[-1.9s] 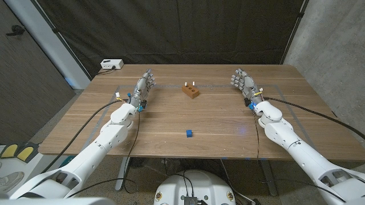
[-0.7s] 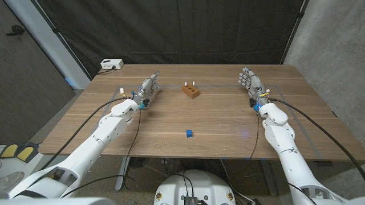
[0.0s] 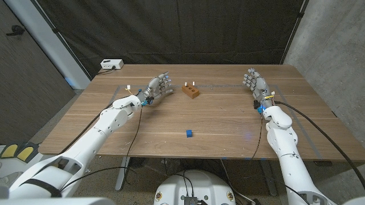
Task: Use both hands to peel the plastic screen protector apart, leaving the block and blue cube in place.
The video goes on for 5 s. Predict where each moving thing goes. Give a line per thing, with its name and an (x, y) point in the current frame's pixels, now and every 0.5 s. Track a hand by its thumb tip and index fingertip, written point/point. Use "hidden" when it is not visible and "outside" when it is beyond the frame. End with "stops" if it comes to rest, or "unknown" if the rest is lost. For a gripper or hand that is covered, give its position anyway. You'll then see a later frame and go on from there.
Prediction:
left robot hand: (168, 72)/(169, 77) (167, 71)/(172, 80) (167, 70)/(175, 83) (168, 72)/(177, 87) (172, 76)/(178, 91) (175, 78)/(180, 93) (177, 80)/(181, 93) (179, 81)/(181, 94) (182, 83)/(185, 92) (186, 84)/(188, 91) (188, 85)/(190, 89)
right robot hand: (252, 68)/(248, 71) (253, 69)/(249, 71) (254, 69)/(250, 71) (255, 69)/(251, 70) (257, 68)/(252, 70) (258, 68)/(254, 69) (260, 68)/(256, 69) (262, 68)/(258, 69) (264, 68)/(259, 70) stops

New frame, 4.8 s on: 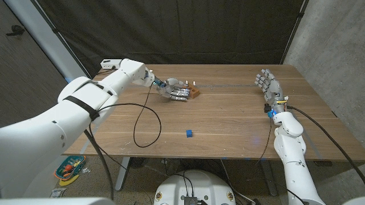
clear plastic screen protector with white tabs: (190, 91) (192, 89) (193, 87) (195, 80) (198, 73) (197, 71) (198, 72) (199, 74) (201, 76) (204, 78) (206, 79)
left robot hand: (188, 85)/(190, 90) (188, 85)/(191, 89) (189, 85)/(191, 88) (190, 80)/(193, 80) (190, 73)/(193, 72) (190, 71)/(192, 69) (191, 71)/(193, 69) (192, 71)/(195, 69) (195, 72)/(197, 71) (198, 74)/(200, 73) (200, 75)/(202, 73)
right robot hand: (266, 69)/(262, 71) (266, 69)/(261, 70) (265, 69)/(261, 70) (263, 68)/(259, 69) (260, 66)/(255, 67) (251, 65)/(246, 65) (243, 65)/(238, 64) (235, 67)/(231, 63) (229, 67)/(226, 63) (225, 67)/(223, 63) (222, 68)/(222, 63)

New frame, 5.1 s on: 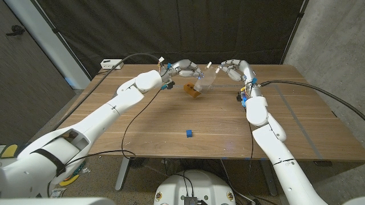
right robot hand: (222, 68)/(221, 63) (221, 69)/(220, 64) (220, 69)/(219, 65) (218, 69)/(219, 63) (218, 69)/(218, 65) (217, 69)/(217, 65) (217, 68)/(216, 65) stops

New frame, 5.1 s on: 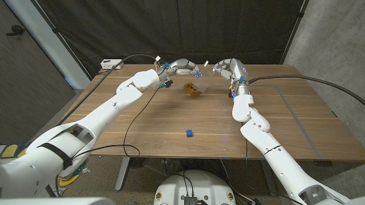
clear plastic screen protector with white tabs: (203, 78) (203, 78) (203, 78) (202, 78) (202, 77) (203, 73) (203, 70) stops
right robot hand: (216, 69)/(214, 67) (213, 70)/(212, 68) (210, 71)/(209, 69) (207, 72)/(206, 69) (205, 72)/(205, 69) (203, 73)/(203, 69) (201, 74)/(201, 69) (201, 75)/(201, 70) stops

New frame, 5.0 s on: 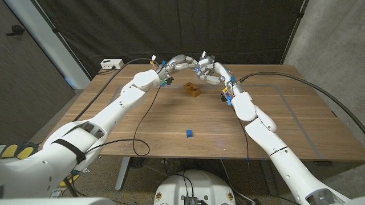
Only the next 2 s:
clear plastic screen protector with white tabs: (204, 68) (203, 68) (201, 68) (198, 68) (195, 68)
left robot hand: (196, 67)/(198, 65) (195, 67)/(198, 65) (194, 67)/(196, 66) (190, 67)/(193, 66) (187, 68)/(189, 66)
right robot hand: (200, 76)/(200, 70) (198, 73)/(201, 69) (198, 71)/(204, 67) (200, 68)/(209, 62) (202, 66)/(213, 56)

